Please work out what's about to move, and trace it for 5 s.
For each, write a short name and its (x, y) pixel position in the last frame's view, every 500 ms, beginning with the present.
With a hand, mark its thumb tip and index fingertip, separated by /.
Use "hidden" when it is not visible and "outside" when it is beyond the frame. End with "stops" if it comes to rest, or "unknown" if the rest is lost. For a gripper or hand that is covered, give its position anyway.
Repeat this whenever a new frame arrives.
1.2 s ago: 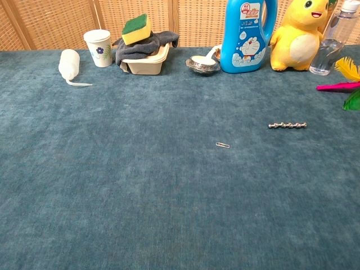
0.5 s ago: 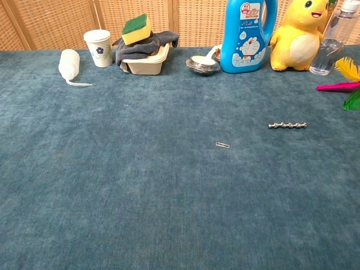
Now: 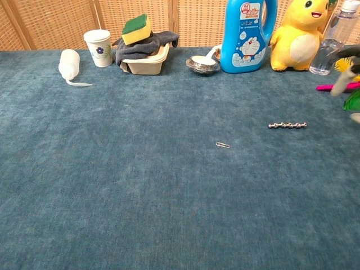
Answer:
five-fingered robot hand: (351, 116)/(334, 93) (299, 118)/(282, 98) (276, 118)/(265, 105) (275, 118)/(267, 107) (279, 122)/(270, 109) (281, 130)/(270, 111) (275, 126)/(269, 114) (274, 128)/(271, 119) (275, 129)/(272, 121) (275, 130)/(273, 123) (275, 130)/(274, 124)

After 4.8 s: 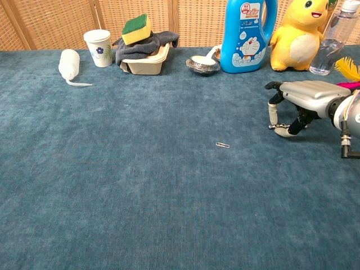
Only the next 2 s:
silver beaded metal rod: (288, 127) (289, 127) (270, 123) (246, 114) (231, 108)
five-fingered robot hand: (275, 130)/(274, 124) (274, 130)/(274, 124) (264, 121)/(263, 114) (243, 110)/(241, 101) (228, 103)/(227, 93)

